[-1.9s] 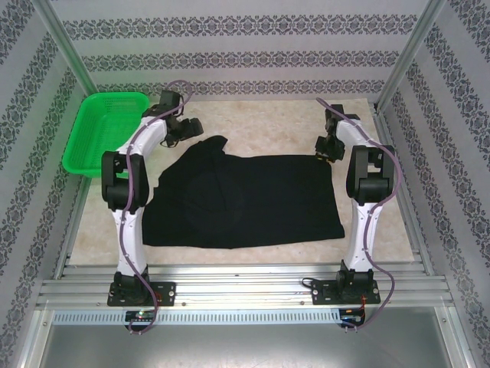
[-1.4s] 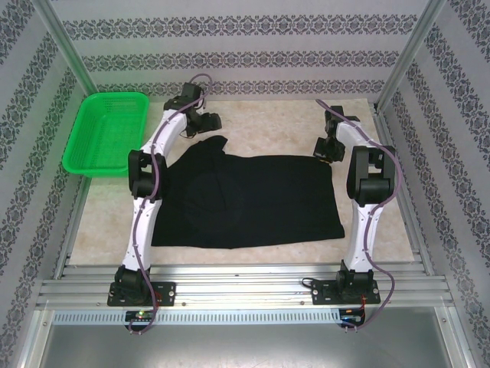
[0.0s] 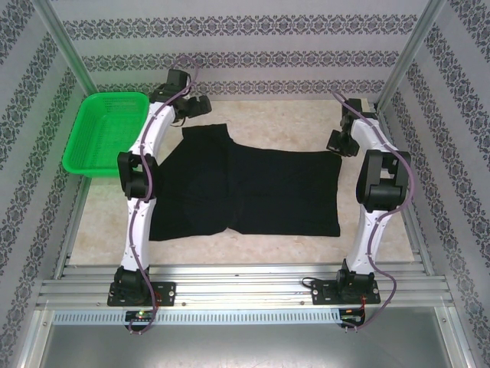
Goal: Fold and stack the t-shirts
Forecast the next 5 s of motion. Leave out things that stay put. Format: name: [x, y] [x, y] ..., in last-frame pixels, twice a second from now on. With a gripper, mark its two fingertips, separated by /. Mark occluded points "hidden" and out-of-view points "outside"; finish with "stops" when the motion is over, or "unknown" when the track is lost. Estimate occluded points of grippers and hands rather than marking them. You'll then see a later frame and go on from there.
black t-shirt: [239, 189] [239, 189] [239, 189] [233, 198] [232, 200] [233, 199] [233, 198] [234, 198] [234, 198] [234, 191] [234, 179]
robot's left gripper: [182, 115]/[204, 109] [165, 142]/[188, 134] [157, 196]/[176, 188] [146, 224]/[161, 213] [152, 189]/[174, 173] [172, 141]/[192, 131] [179, 137]/[193, 130] [181, 142]/[192, 138] [186, 139]/[188, 138] [186, 134]/[186, 133] [164, 92]/[164, 92]
robot's right gripper: [338, 153]/[338, 153] [340, 155]/[341, 155] [341, 159]/[342, 159] [348, 161]/[348, 162] [343, 163]/[344, 163] [334, 148]/[334, 148] [333, 148]/[333, 148] [332, 149]/[333, 150] [332, 152]/[332, 152] [332, 152]/[333, 152] [336, 132]/[336, 132]

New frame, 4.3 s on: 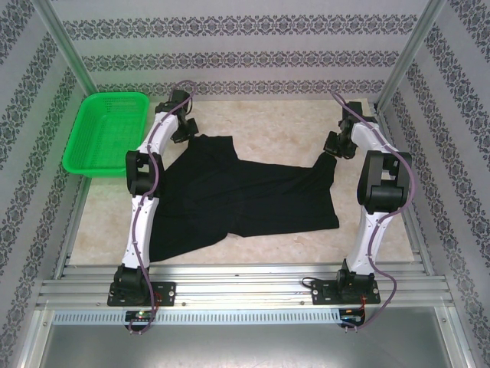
black t-shirt: [234, 198] [234, 182] [234, 179] [234, 179] [234, 181] [235, 188] [235, 196] [235, 199] stops
robot's left gripper: [188, 138]/[189, 138] [172, 104]/[172, 104] [166, 98]/[166, 98] [167, 100]/[167, 100] [160, 118]/[160, 118] [152, 141]/[152, 141] [144, 170]/[144, 170] [143, 199]/[143, 199] [145, 212]/[145, 212] [147, 218]/[149, 216] [136, 195]/[150, 181]
robot's right gripper: [332, 153]/[332, 153] [334, 140]/[335, 140] [334, 134]/[335, 135] [335, 133]/[336, 133] [335, 143]/[336, 143] [337, 155]/[338, 155] [342, 165]/[343, 165] [342, 176]/[343, 176] [342, 183]/[342, 183] [341, 189]/[342, 189] [337, 178]/[354, 187]

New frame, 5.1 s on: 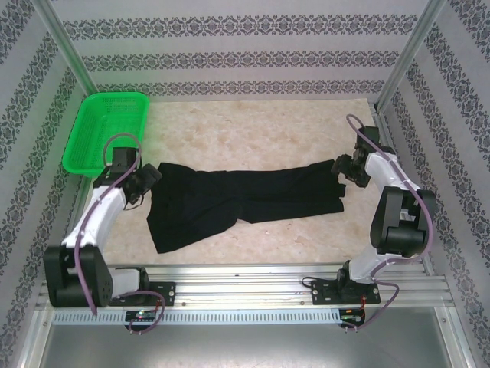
black t-shirt: [237, 200] [237, 200] [239, 198] [242, 195] [245, 191] [245, 191] [245, 186] [245, 178] stops
robot's left gripper: [138, 192]/[154, 177] [151, 167]/[168, 154] [164, 165]/[173, 157] [171, 160]/[171, 160] [169, 149]/[176, 144] [177, 153]/[184, 148] [174, 148]/[174, 148] [169, 132]/[170, 131] [165, 125]/[182, 115] [169, 197]/[184, 187] [174, 206]/[186, 195]
robot's right gripper: [338, 172]/[355, 180] [332, 157]/[347, 164] [330, 159]/[339, 165] [337, 163]/[338, 163] [346, 159]/[347, 159] [345, 160]/[346, 160] [346, 161]/[346, 161] [351, 161]/[351, 161] [348, 151]/[361, 161] [340, 194]/[349, 202] [336, 201]/[344, 208]

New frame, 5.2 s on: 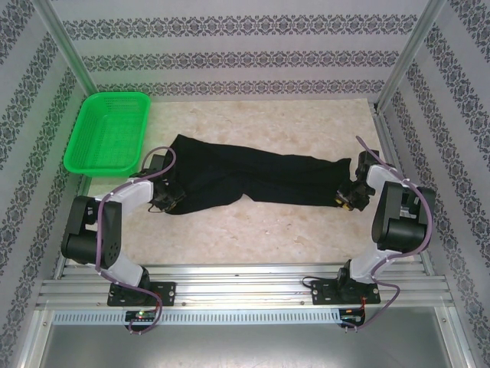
black t-shirt: [247, 176] [246, 188] [246, 190] [246, 190] [246, 190] [246, 190] [246, 190] [246, 190] [246, 191] stops
robot's left gripper: [176, 202]/[181, 198] [165, 206]/[167, 205] [156, 194]/[169, 184] [189, 167]/[204, 164] [183, 173]/[197, 174] [187, 177]/[195, 179] [186, 170]/[202, 174] [201, 180]/[212, 184] [205, 190]/[208, 191] [201, 192]/[204, 193] [196, 197]/[205, 201]
robot's right gripper: [340, 202]/[343, 205] [350, 206]/[350, 207] [349, 201]/[359, 209] [312, 180]/[331, 190] [306, 176]/[326, 185] stops

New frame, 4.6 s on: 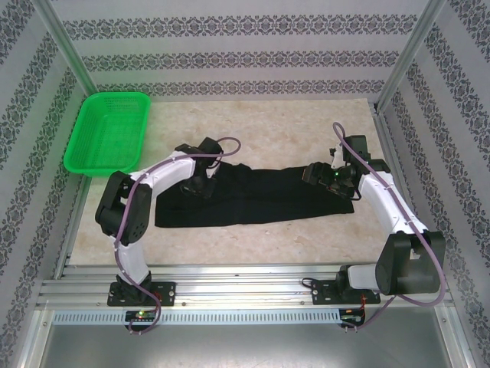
robot's left gripper: [202, 194]/[204, 194] [194, 198]/[205, 202] [207, 190]/[220, 193] [209, 195]/[216, 197] [210, 193]/[211, 193] [197, 194]/[207, 194] [190, 194]/[201, 193] [193, 203]/[204, 203] [194, 212]/[204, 211] [195, 197]/[207, 197] [202, 198]/[214, 199]

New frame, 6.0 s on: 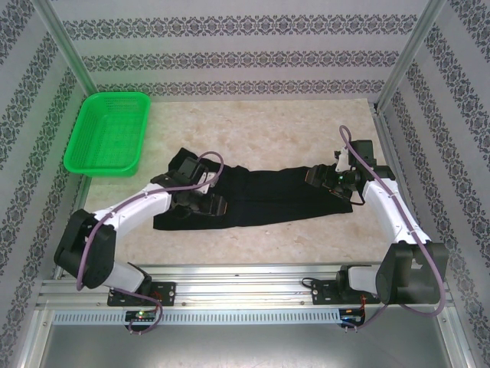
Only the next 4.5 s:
black t-shirt: [243, 195] [243, 195] [243, 195] [243, 194] [243, 191] [245, 187] stops
robot's left gripper: [208, 208]/[223, 210] [194, 171]/[213, 169] [189, 164]/[205, 160] [186, 168]/[198, 164] [180, 167]/[191, 163] [183, 157]/[198, 150] [187, 149]/[204, 143] [180, 175]/[198, 169] [178, 182]/[195, 176] [177, 186]/[194, 180]
robot's right gripper: [310, 179]/[329, 189] [329, 169]/[349, 181] [333, 157]/[347, 166] [337, 160]/[338, 160] [352, 153]/[352, 154] [349, 147]/[360, 155] [336, 166]/[346, 172] [330, 175]/[339, 184] [329, 178]/[337, 185] [335, 183]/[336, 184]

